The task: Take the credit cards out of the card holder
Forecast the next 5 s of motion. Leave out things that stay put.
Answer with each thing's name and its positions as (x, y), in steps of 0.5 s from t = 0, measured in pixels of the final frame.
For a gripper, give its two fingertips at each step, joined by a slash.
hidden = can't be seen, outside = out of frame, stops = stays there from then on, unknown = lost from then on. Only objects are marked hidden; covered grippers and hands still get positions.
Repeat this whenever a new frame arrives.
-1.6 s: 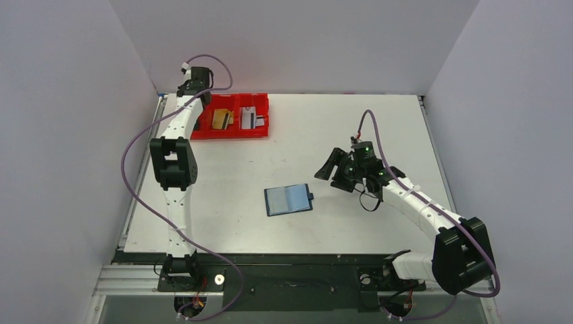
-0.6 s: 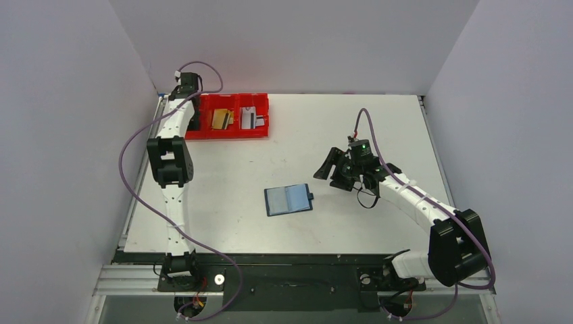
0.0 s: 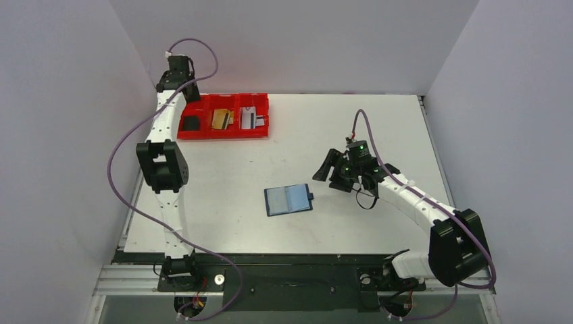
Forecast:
robot's left gripper: (184, 101)/(192, 99) (211, 111)/(220, 109) (238, 161)/(246, 159) (250, 188)/(258, 186) (252, 188)/(259, 186) (253, 189)/(259, 186) (256, 192)/(262, 190) (264, 197)/(271, 195) (269, 195)/(275, 193) (274, 196)/(274, 196) (274, 193)/(274, 193)
robot's right gripper: (314, 178)/(326, 184) (301, 181)/(315, 185) (287, 193)/(301, 195) (275, 199)/(288, 199) (275, 202)/(287, 201) (279, 201)/(282, 201) (280, 199)/(280, 199) (279, 199)/(279, 199) (279, 199)/(279, 199) (280, 198)/(281, 198) (286, 188)/(291, 189)

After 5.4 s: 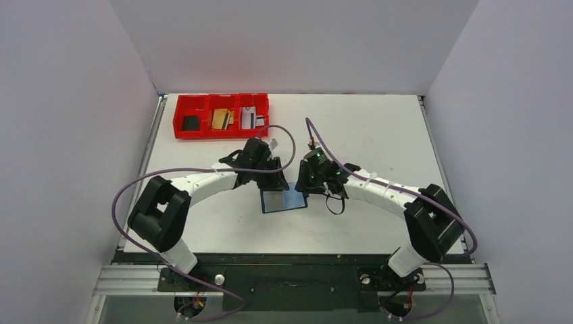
robot's left gripper: (284, 189)/(288, 188) (292, 193)/(302, 191) (293, 187)/(303, 185) (261, 179)/(271, 176) (246, 189)/(256, 185) (246, 189)/(256, 184) (247, 190)/(257, 186) (259, 193)/(265, 191) (266, 197)/(272, 194) (270, 196)/(270, 196) (271, 194)/(271, 194)
robot's right gripper: (297, 188)/(302, 188) (304, 187)/(310, 188) (305, 188)/(311, 189) (285, 189)/(291, 189) (270, 197)/(279, 196) (270, 198)/(276, 198) (276, 196)/(276, 196) (275, 197)/(275, 197) (275, 197)/(275, 197) (275, 196)/(277, 196) (281, 188)/(287, 189)

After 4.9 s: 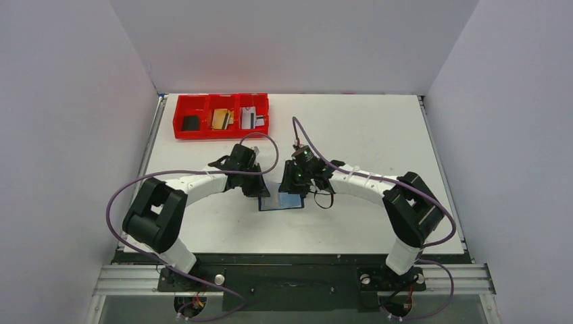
robot's left gripper: (270, 195)/(270, 195) (283, 188)/(283, 188) (293, 185)/(294, 185) (295, 184)/(303, 182) (291, 177)/(302, 175) (271, 171)/(282, 167) (254, 183)/(265, 179) (252, 190)/(264, 185) (257, 189)/(260, 188) (259, 194)/(260, 193) (263, 195)/(263, 195)
robot's right gripper: (280, 190)/(286, 191) (300, 183)/(307, 185) (312, 183)/(319, 185) (314, 185)/(321, 187) (304, 187)/(310, 188) (286, 191)/(292, 191) (280, 193)/(286, 193) (274, 194)/(281, 195) stops

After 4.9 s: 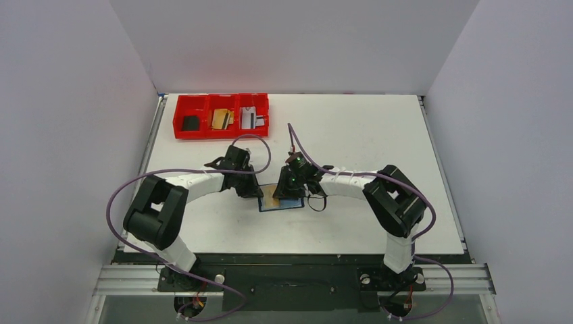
robot's right gripper: (273, 196)/(277, 197) (275, 195)/(278, 196) (277, 194)/(279, 195) (279, 192)/(279, 192) (279, 192)/(279, 192) (281, 192)/(281, 192) (283, 191)/(283, 191) (286, 192)/(286, 192) (291, 191)/(291, 191) (283, 191)/(284, 192) (281, 193)/(282, 194)

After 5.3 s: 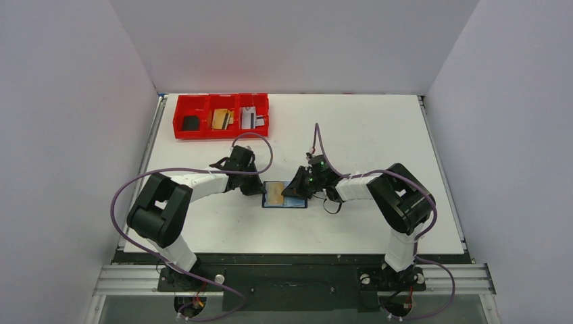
robot's right gripper: (282, 194)/(282, 194) (284, 193)/(284, 193) (289, 193)/(289, 193) (292, 192)/(292, 192) (285, 192)/(287, 193) (281, 196)/(283, 197) (280, 197)/(281, 198) (280, 198)/(280, 198) (285, 196)/(285, 196) (290, 196)/(290, 196) (294, 196)/(294, 196)

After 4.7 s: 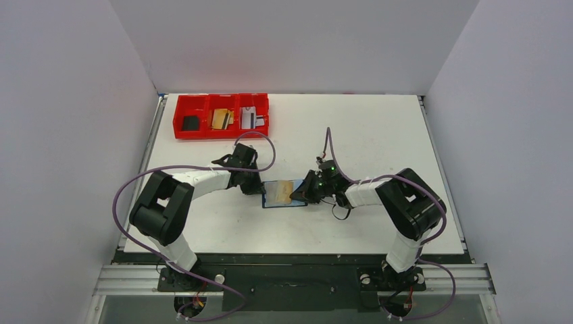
robot's left gripper: (264, 192)/(264, 192) (264, 192)/(264, 192) (266, 195)/(266, 195) (268, 195)/(268, 195) (274, 193)/(274, 193) (275, 192)/(275, 192) stops

